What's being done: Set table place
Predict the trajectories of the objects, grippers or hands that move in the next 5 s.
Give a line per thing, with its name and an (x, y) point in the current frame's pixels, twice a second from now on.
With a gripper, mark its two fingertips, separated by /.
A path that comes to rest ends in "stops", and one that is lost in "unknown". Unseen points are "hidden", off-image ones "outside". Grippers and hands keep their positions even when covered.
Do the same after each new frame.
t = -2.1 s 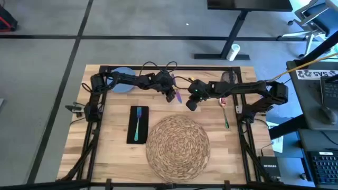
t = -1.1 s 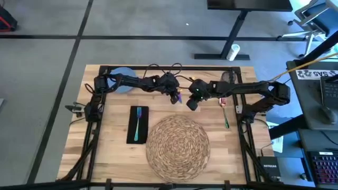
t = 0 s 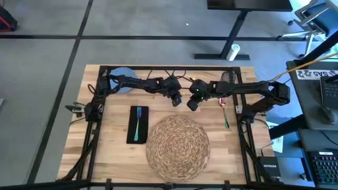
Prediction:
iridescent table knife: (177, 89) (177, 90) (179, 98) stops
left gripper: (177, 94)/(180, 93) (177, 96)/(180, 94) (180, 103)/(182, 102) (180, 103)/(183, 102) stops
right gripper: (193, 100)/(189, 89) (193, 100)/(189, 89) (196, 99)/(193, 88) (196, 99)/(194, 88) (197, 101)/(195, 89) (197, 101)/(196, 90) (197, 102)/(196, 90) (195, 102)/(195, 91) (193, 103)/(193, 92) (190, 105)/(191, 94) (187, 106)/(188, 95)

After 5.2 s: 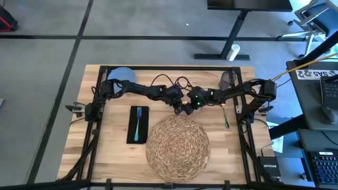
right gripper: (186, 106)/(187, 95) (186, 105)/(189, 93) (184, 104)/(190, 91) (183, 102)/(190, 89) (183, 100)/(191, 88) stops

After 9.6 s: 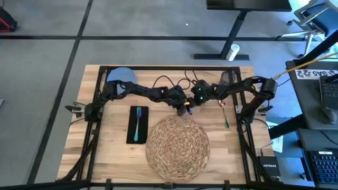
iridescent table knife: (184, 100) (184, 101) (184, 101) (184, 101) (184, 102) (182, 103) (179, 103) (177, 100) (185, 102) (192, 112) (199, 122)
left gripper: (185, 105)/(188, 104) (185, 105)/(188, 104) (184, 106)/(188, 104) (182, 103)/(188, 100) (177, 95)/(185, 90) (172, 90)/(182, 84) (170, 86)/(180, 79) (168, 79)/(179, 72) stops
right gripper: (186, 103)/(191, 92) (185, 104)/(189, 98) (186, 105)/(188, 102) (186, 106)/(188, 104) (186, 106)/(188, 105) (185, 107)/(187, 105) (183, 106)/(184, 104) (181, 100)/(182, 98) (188, 102)/(187, 100) (193, 109)/(194, 108) (199, 117)/(201, 117)

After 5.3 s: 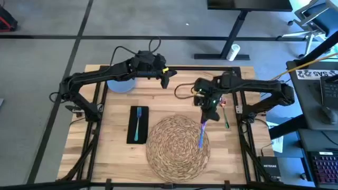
iridescent table knife: (203, 128) (201, 147) (194, 152) (195, 151) (195, 151) (194, 152) (193, 151) (191, 149) (190, 147) (190, 145) (189, 144)
right gripper: (202, 121)/(205, 122) (200, 139)/(202, 139) (194, 144)/(196, 144) (194, 142)/(197, 143) (195, 141)/(197, 142) (193, 142)/(196, 142) (190, 141)/(196, 141) (188, 139)/(195, 139) (187, 137)/(194, 137) (187, 137)/(194, 136) (186, 135)/(193, 134)

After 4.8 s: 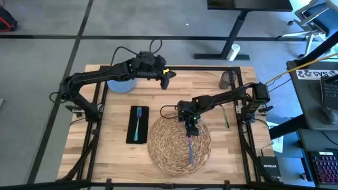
left gripper: (166, 80)/(176, 74) (166, 80)/(176, 74) (161, 91)/(171, 84) (159, 98)/(168, 92) (156, 98)/(165, 92) (155, 93)/(165, 87) (154, 89)/(165, 83) (155, 89)/(166, 83) (153, 87)/(164, 80) (151, 85)/(162, 78) (142, 80)/(152, 72)
right gripper: (186, 136)/(193, 135) (186, 133)/(193, 132) (186, 132)/(194, 132) (186, 128)/(193, 128) (191, 120)/(196, 116) (205, 113)/(208, 103) (213, 112)/(215, 101) (205, 113)/(210, 102) (209, 113)/(215, 102) (208, 113)/(214, 102) (206, 113)/(212, 101)

